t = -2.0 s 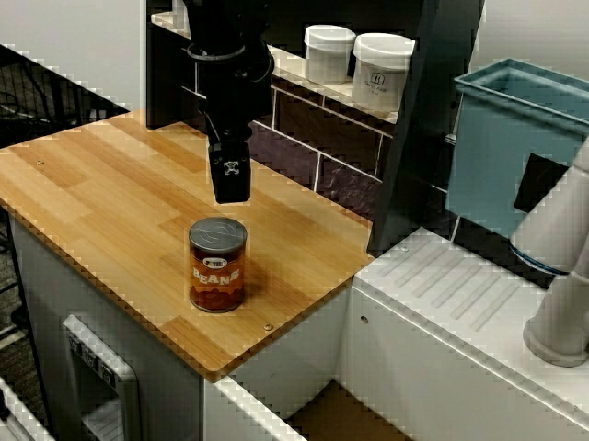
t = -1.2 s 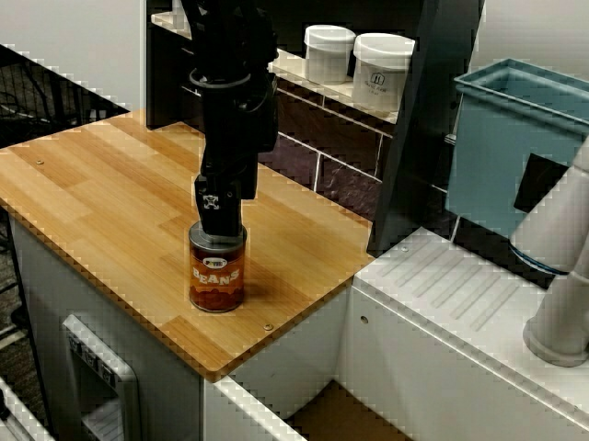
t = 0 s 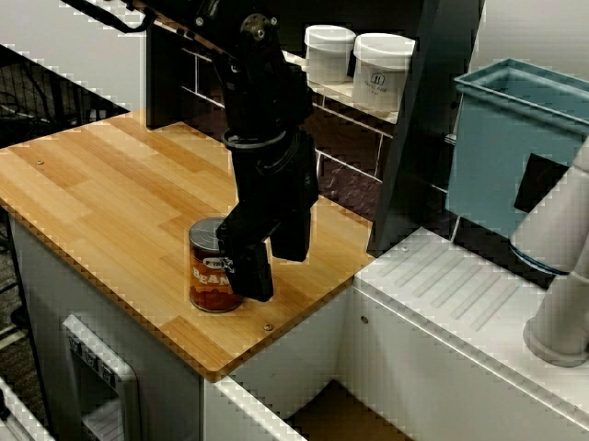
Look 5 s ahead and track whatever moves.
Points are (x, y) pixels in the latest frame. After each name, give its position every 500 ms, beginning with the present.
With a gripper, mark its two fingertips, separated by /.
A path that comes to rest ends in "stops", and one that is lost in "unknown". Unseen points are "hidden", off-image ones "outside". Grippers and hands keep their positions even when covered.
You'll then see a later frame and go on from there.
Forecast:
orange can of beans: (217, 265) (216, 262) (209, 249) (206, 239) (205, 237) (206, 238) (213, 241) (216, 228) (219, 215) (220, 204) (220, 194)
black robot gripper: (257, 299)/(290, 259) (239, 296)/(288, 263) (218, 254)/(262, 225) (201, 227)/(241, 201) (202, 221)/(241, 194) (221, 238)/(260, 208) (225, 270)/(266, 239) (221, 253)/(261, 225) (222, 232)/(259, 206) (219, 206)/(253, 186) (215, 181)/(247, 166)

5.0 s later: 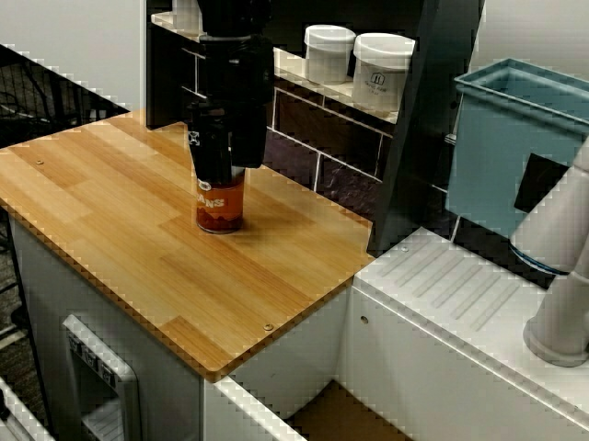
orange can of beans: (220, 194) (219, 192) (200, 182) (202, 183) (202, 183) (197, 183) (190, 184) (165, 179) (118, 167) (89, 155) (86, 154)
black robot gripper: (215, 181)/(247, 166) (226, 207)/(255, 185) (236, 220)/(264, 196) (234, 210)/(259, 181) (238, 209)/(257, 177) (228, 197)/(246, 166) (210, 187)/(229, 159) (178, 178)/(199, 152) (130, 169)/(153, 145) (103, 163)/(125, 143) (108, 153)/(128, 139)

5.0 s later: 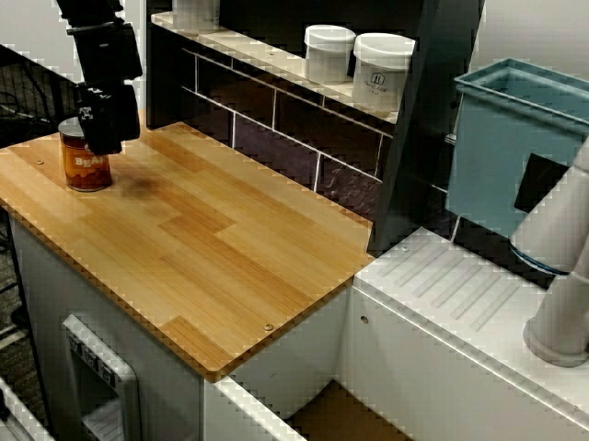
orange can of beans: (86, 154) (81, 154) (80, 154) (80, 154) (80, 154) (80, 154) (87, 160) (101, 172) (120, 188) (140, 206) (163, 223)
black robot gripper: (108, 153)/(128, 139) (85, 118)/(106, 113) (73, 104)/(80, 110) (64, 113)/(58, 112) (55, 121)/(36, 113) (59, 138)/(36, 127) (65, 152)/(45, 140) (79, 165)/(61, 153) (101, 179)/(84, 167) (127, 194)/(108, 182) (151, 204)/(129, 191)

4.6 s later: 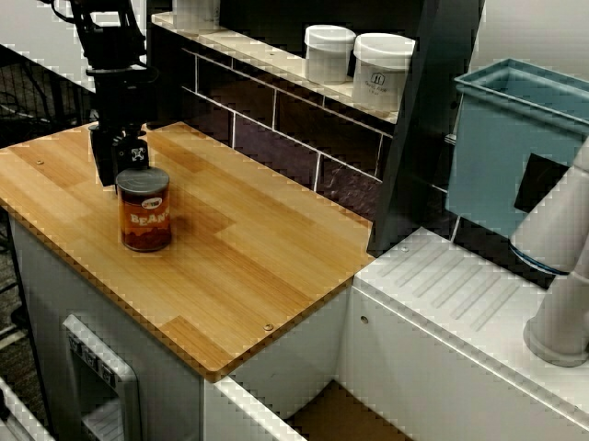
orange can of beans: (144, 209) (168, 226) (186, 239) (194, 247) (196, 249) (196, 249) (196, 249) (196, 249) (174, 242) (150, 233) (144, 223)
black robot gripper: (132, 197)/(112, 185) (156, 206)/(134, 192) (172, 207)/(149, 193) (173, 198)/(155, 185) (175, 172)/(173, 153) (190, 207)/(200, 184) (206, 241)/(228, 215) (221, 276)/(255, 246) (191, 273)/(227, 249) (156, 262)/(194, 245) (149, 247)/(191, 236)

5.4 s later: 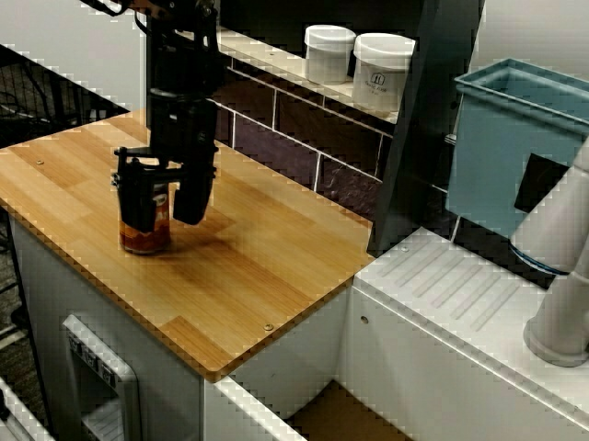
orange can of beans: (144, 212) (126, 196) (116, 181) (104, 166) (89, 154) (82, 152) (81, 152) (81, 152) (81, 152) (89, 158) (98, 165)
black robot gripper: (140, 230)/(187, 222) (120, 211)/(164, 202) (110, 194)/(152, 182) (99, 176)/(138, 161) (89, 158)/(124, 144) (89, 140)/(118, 128) (72, 125)/(86, 115) (51, 110)/(47, 103) (29, 96)/(8, 91) (54, 121)/(33, 115) (79, 146)/(57, 139)

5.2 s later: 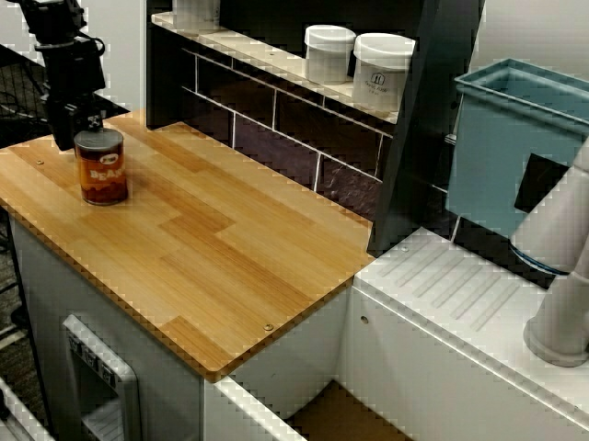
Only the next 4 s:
orange can of beans: (101, 167) (133, 189) (156, 202) (173, 222) (183, 239) (188, 255) (190, 264) stops
black robot gripper: (88, 156)/(67, 149) (122, 175)/(101, 164) (141, 183)/(116, 169) (157, 193)/(129, 180) (166, 212)/(139, 196) (170, 220)/(146, 203) (175, 212)/(160, 193) (188, 192)/(190, 168) (207, 210)/(225, 182)

